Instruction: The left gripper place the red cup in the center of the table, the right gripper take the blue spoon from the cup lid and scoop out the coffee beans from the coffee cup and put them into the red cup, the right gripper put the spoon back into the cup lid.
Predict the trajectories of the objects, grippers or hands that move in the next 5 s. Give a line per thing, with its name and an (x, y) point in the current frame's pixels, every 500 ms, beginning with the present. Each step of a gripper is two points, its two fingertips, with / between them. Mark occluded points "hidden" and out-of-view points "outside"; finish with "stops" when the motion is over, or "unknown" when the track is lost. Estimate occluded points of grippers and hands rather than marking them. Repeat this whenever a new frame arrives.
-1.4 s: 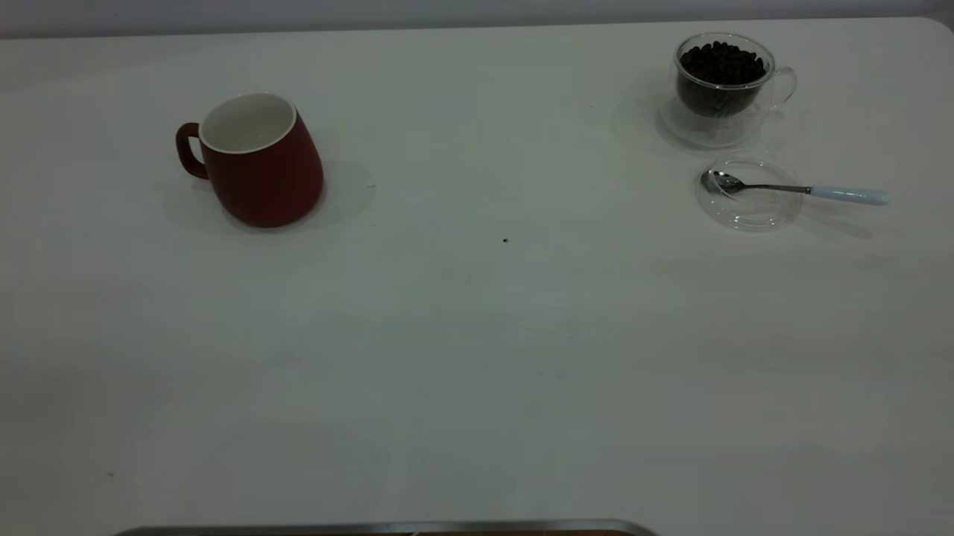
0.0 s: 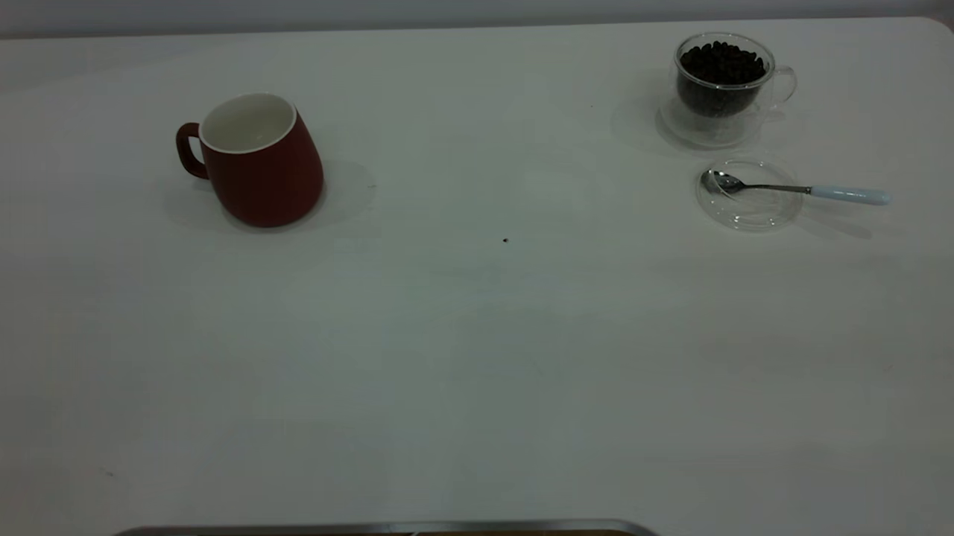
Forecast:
red cup: (258, 161) (258, 161) (258, 161) (258, 161) (258, 161) (258, 161) (258, 161) (265, 159) (311, 155) (407, 164) (444, 165)
robot's left gripper: outside outside outside/(34, 23) (120, 59)/(120, 99) (189, 83)/(185, 125) (210, 70)/(207, 112) (187, 79)/(179, 118) (199, 120)/(189, 157) (254, 120)/(242, 159) (372, 127)/(362, 169) (420, 121)/(417, 164)

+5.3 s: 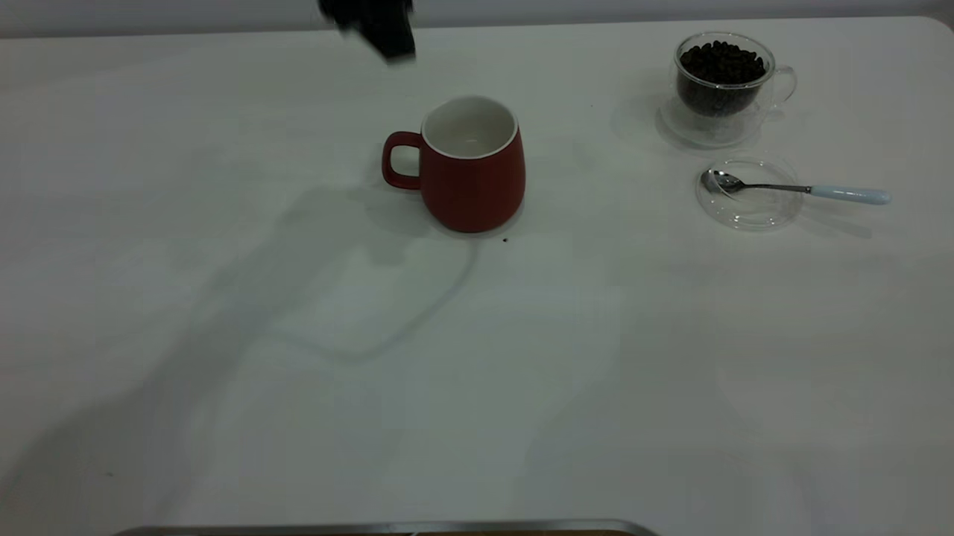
robot's left gripper: (411, 28)/(412, 74) outside outside outside outside outside outside stops
robot's right gripper: outside outside outside outside outside outside outside outside outside outside (906, 65)/outside

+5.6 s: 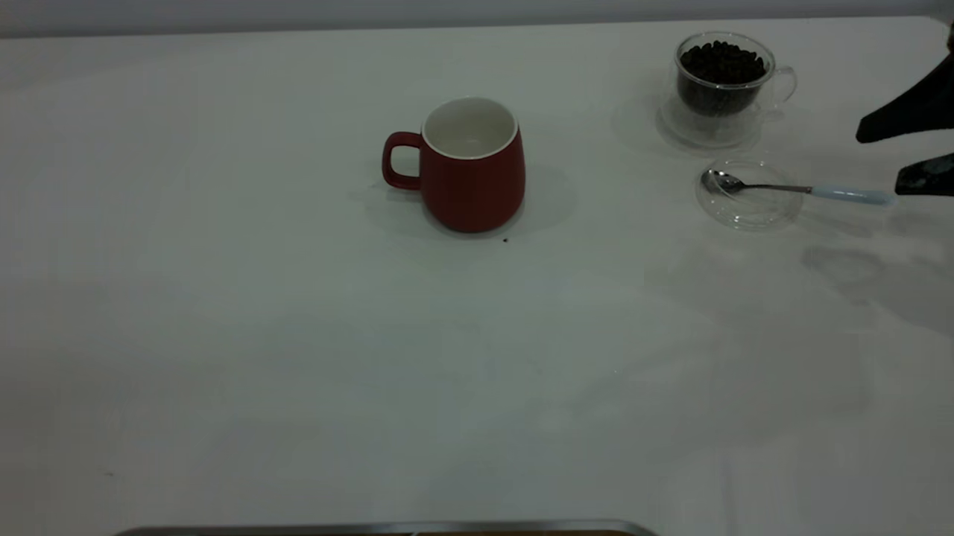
blue-handled spoon: (794, 189) (794, 189) (794, 189) (794, 189) (794, 189) (794, 189) (793, 188) (788, 184) (785, 181) (784, 180) (795, 159)
robot's right gripper: (861, 130)/(897, 180) (866, 155)/(897, 207) (850, 162)/(877, 212) (846, 173)/(872, 223) (837, 171)/(861, 219) (838, 171)/(860, 214) (839, 178)/(853, 207) (840, 186)/(849, 204) (833, 179)/(839, 190) (836, 182)/(840, 192) (849, 155)/(853, 165)

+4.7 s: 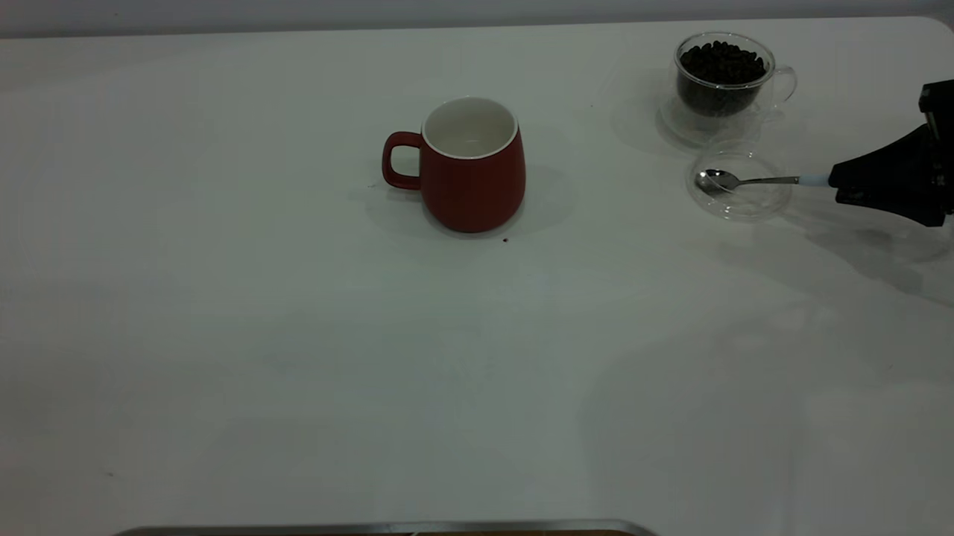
blue-handled spoon: (784, 180) (801, 147) (827, 70) (811, 65) (795, 60) (780, 53) (780, 49) (790, 46) (792, 43) (794, 40) hidden
robot's right gripper: (835, 182)/(838, 192) (857, 143)/(861, 152) (888, 68)/(892, 78) (850, 39)/(857, 47) (845, 32)/(853, 38) (816, 42)/(825, 47) (813, 46)/(820, 53) (836, 42)/(841, 51) (825, 53)/(829, 63) (842, 36)/(845, 47) (848, 25)/(849, 37)

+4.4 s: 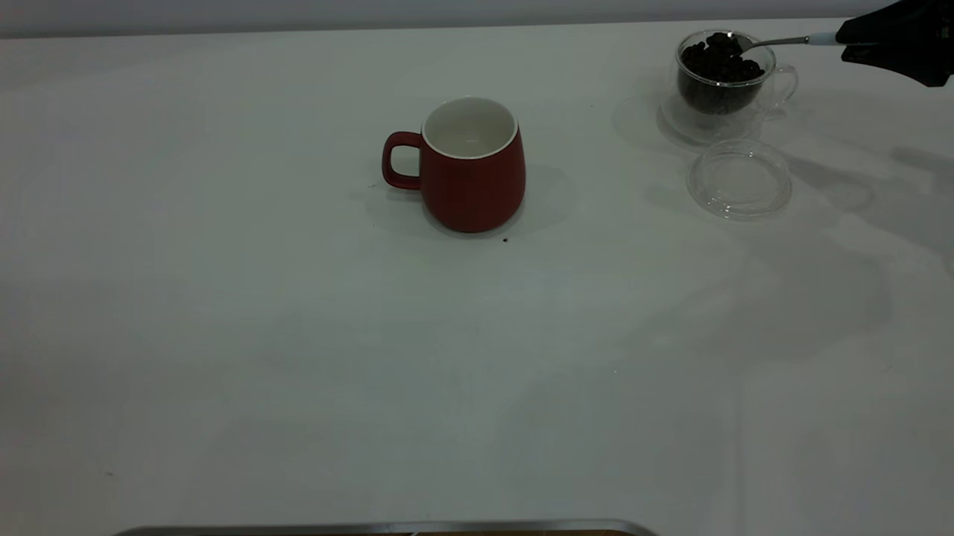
blue-handled spoon: (794, 40) hidden hidden hidden (607, 26) (562, 85) (541, 108) (536, 108) (569, 49) (662, 53) (732, 92)
robot's right gripper: (843, 39)/(846, 50) (845, 28)/(847, 40) (844, 5)/(845, 18) outside/(793, 5) (665, 16)/(667, 30) (597, 81)/(602, 92) (596, 95)/(602, 103) (590, 101)/(596, 103) (599, 18)/(604, 24) (735, 31)/(738, 44) (797, 111)/(804, 121)

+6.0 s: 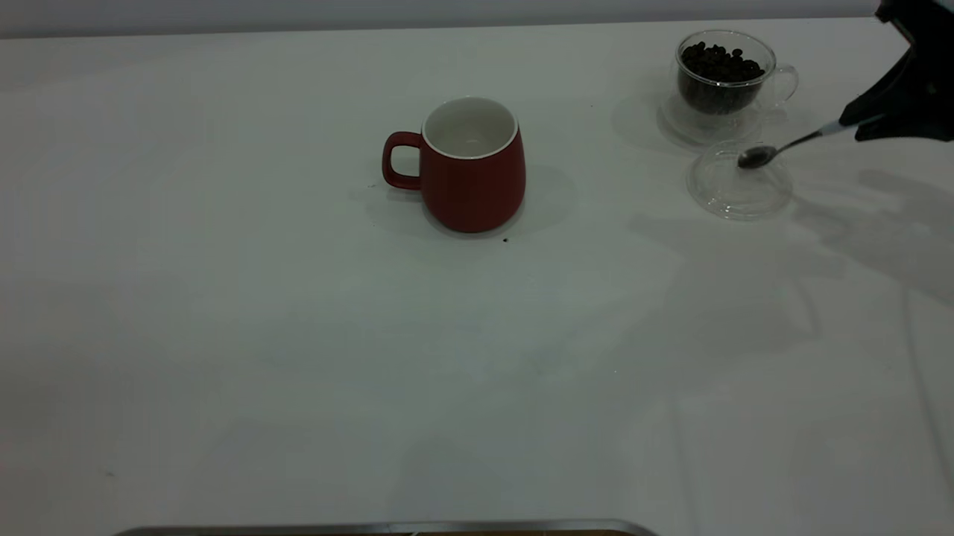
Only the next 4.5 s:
blue-handled spoon: (811, 137) (791, 143) (777, 146) (769, 164) (760, 182) (751, 187) stops
robot's right gripper: (847, 118)/(856, 127) (829, 132)/(837, 141) (813, 136)/(820, 145) (805, 152)/(814, 163) (803, 157)/(824, 181) (807, 144)/(836, 174) outside outside outside outside

